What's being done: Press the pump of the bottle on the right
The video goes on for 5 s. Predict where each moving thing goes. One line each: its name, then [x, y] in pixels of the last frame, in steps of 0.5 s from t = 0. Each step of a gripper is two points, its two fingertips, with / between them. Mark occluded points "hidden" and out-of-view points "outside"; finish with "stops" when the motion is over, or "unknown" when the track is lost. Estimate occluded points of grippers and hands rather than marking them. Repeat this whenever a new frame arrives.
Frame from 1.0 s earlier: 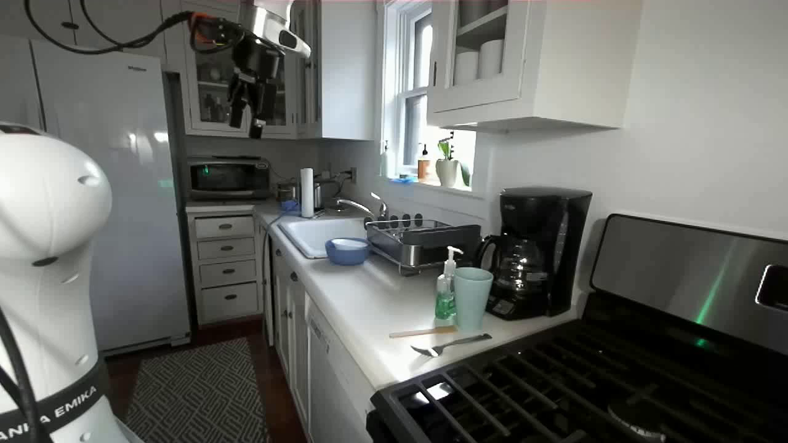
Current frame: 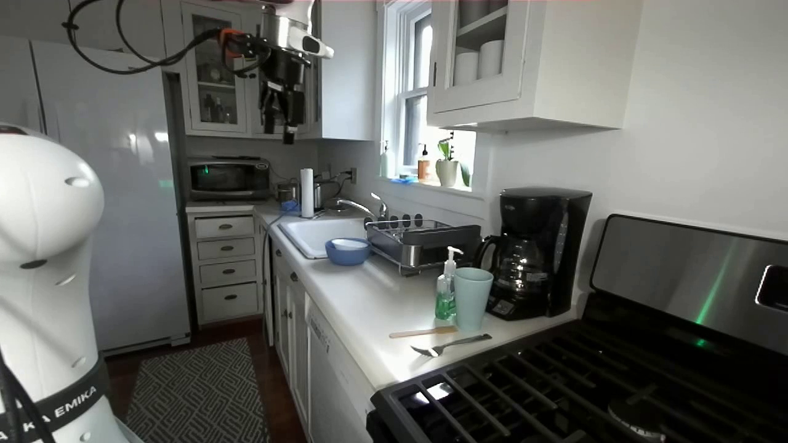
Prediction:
gripper: [289, 144]/[271, 135] [361, 171]/[337, 169] [391, 205]/[366, 201] [404, 214]/[379, 210] [414, 217]/[389, 211] [428, 225]/[411, 220] [432, 231]/[430, 230] [442, 235]/[442, 235] [450, 242]/[449, 242] [452, 247]/[452, 247] [452, 248]/[451, 248]

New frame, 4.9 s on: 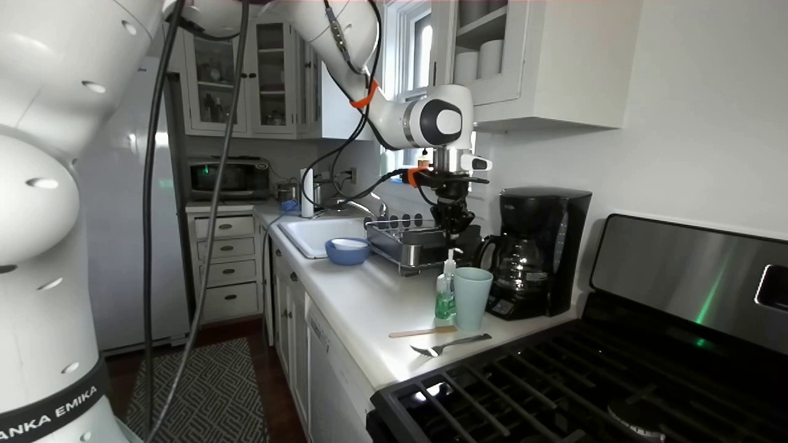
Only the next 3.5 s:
gripper: [452, 248]/[452, 248] [451, 251]/[451, 251] [448, 255]/[447, 255] [450, 255]/[450, 255] [454, 257]/[449, 255] [464, 260]/[446, 253] [468, 246]/[443, 237] [459, 224]/[433, 215]

